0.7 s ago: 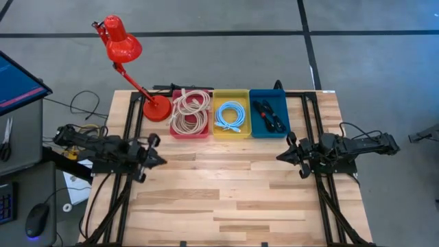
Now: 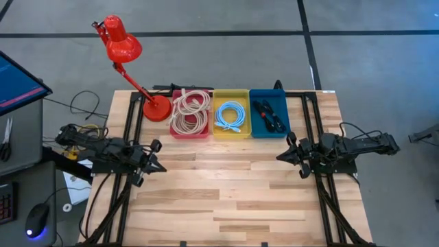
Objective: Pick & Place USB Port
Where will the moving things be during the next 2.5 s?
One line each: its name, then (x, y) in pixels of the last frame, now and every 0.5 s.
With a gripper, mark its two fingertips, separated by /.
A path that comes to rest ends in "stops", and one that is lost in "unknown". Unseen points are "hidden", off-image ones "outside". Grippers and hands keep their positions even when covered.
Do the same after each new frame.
robot's left gripper: (167, 171)/(167, 171) (170, 162)/(170, 162) stops

